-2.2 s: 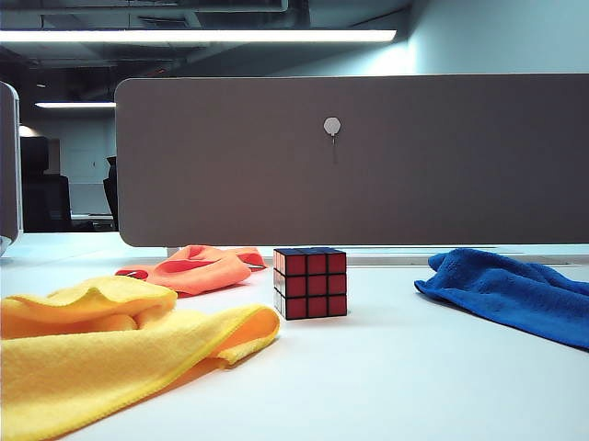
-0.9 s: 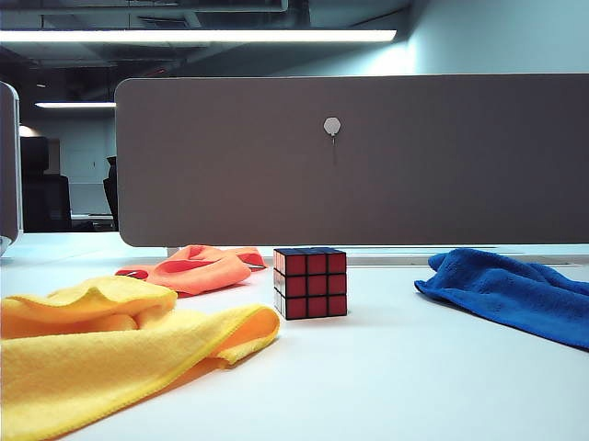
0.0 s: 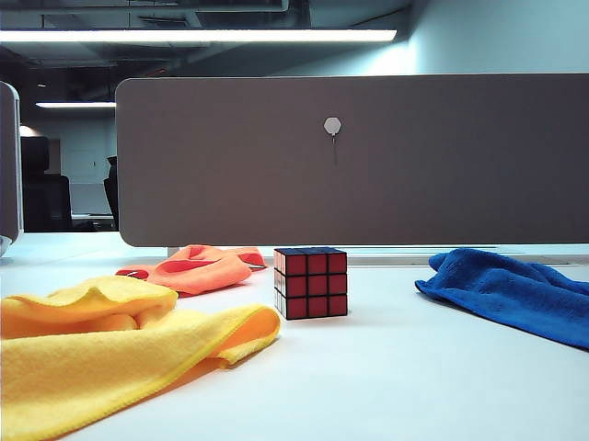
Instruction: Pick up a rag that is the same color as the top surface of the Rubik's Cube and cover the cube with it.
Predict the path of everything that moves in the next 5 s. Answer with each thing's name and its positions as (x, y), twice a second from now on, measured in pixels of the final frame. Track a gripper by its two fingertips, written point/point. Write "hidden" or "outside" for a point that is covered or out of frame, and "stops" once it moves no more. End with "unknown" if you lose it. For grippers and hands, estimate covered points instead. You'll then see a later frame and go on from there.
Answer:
blue rag: (517, 294) (517, 294) (517, 294) (517, 294) (517, 294) (517, 294) (517, 294) (517, 294) (516, 294) (512, 280) (490, 209)
robot's left gripper: outside outside outside outside (172, 25)/(172, 25) (180, 18)/(180, 18) (181, 11)/(181, 11) stops
robot's right gripper: outside outside outside outside outside outside (514, 191)/(543, 198) (513, 246)/(551, 253) (528, 289)/(564, 293) (527, 266)/(529, 266) (495, 156)/(496, 157)

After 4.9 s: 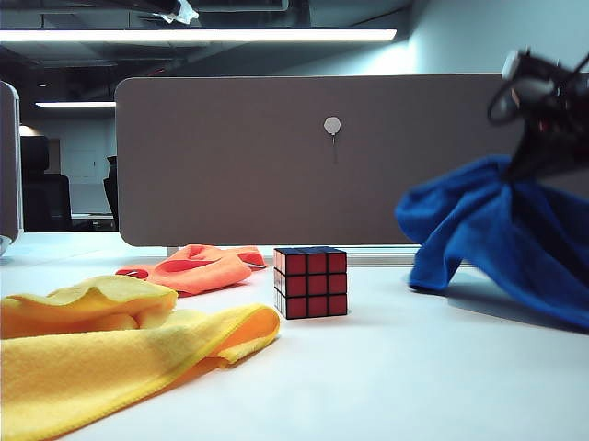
blue rag: (506, 237) (441, 145) (337, 127) (312, 232) (293, 265) (319, 262) (336, 270) (340, 287) stops
robot's left gripper: (181, 11)/(181, 11) (181, 11)/(181, 11) (181, 11)/(181, 11) (180, 11)/(180, 11) (180, 11)/(180, 11) (180, 11)/(180, 11) (180, 11)/(180, 11) (180, 11)/(180, 11) (100, 37)/(100, 37) (62, 51)/(62, 51) (2, 81)/(2, 81)
robot's right gripper: (508, 207)/(509, 208) (441, 62)/(442, 64) (353, 9)/(354, 11) (277, 124)/(279, 126) (249, 92)/(251, 94) (320, 192)/(322, 192) (328, 191)/(357, 193) (321, 173)/(384, 175) (454, 72)/(514, 77) (574, 18)/outside outside

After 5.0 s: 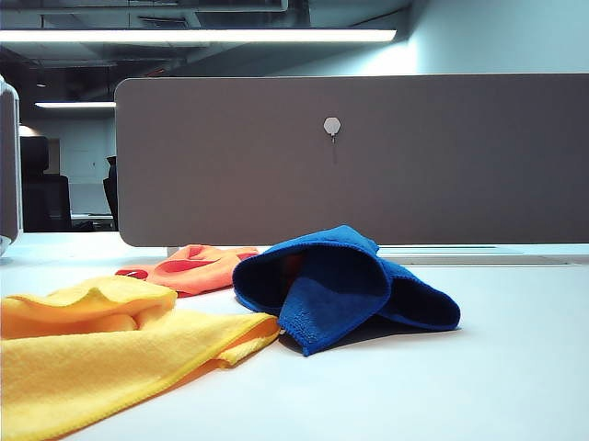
robot's left gripper: (2, 81)/(2, 81) outside outside outside outside outside outside outside outside outside outside

